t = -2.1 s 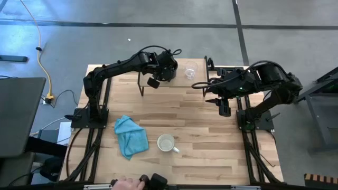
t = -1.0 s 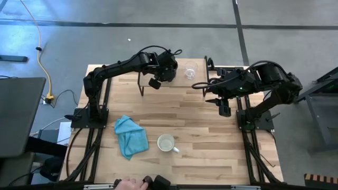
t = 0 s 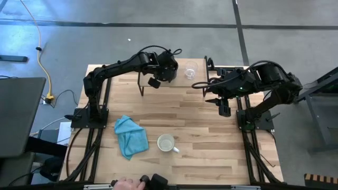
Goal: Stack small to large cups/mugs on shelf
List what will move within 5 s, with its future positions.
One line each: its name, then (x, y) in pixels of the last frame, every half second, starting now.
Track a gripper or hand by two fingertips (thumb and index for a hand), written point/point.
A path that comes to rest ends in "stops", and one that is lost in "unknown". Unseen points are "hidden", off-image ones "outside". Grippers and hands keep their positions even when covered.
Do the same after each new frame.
human hand: (143, 183)/(137, 179) (142, 184)/(136, 181) (139, 187)/(133, 185) outside outside outside outside outside outside outside outside
robot's left gripper: (168, 70)/(165, 74) (167, 70)/(165, 74) (166, 67)/(164, 72) (164, 60)/(164, 66) (156, 67)/(157, 74) (147, 76)/(146, 82) (148, 101)/(145, 107) (155, 124)/(153, 131) (160, 129)/(159, 136) (158, 123)/(158, 130) (154, 116)/(155, 122)
robot's right gripper: (205, 101)/(205, 93) (205, 101)/(205, 93) (205, 101)/(205, 93) (205, 101)/(205, 93) (203, 100)/(203, 92) (203, 101)/(203, 93) (203, 101)/(203, 92) (203, 101)/(203, 92) (204, 102)/(204, 94) (215, 100)/(215, 91) (220, 107)/(218, 98)

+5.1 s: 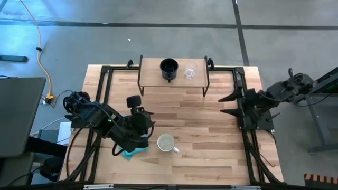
robot's left gripper: (154, 114)/(155, 121) (149, 108)/(151, 115) (134, 104)/(136, 112) (140, 121)/(138, 130) (123, 128)/(116, 135) (111, 112)/(105, 119) (86, 89)/(80, 96) (87, 88)/(83, 94) (114, 103)/(110, 109) (137, 116)/(135, 122) (147, 118)/(147, 124)

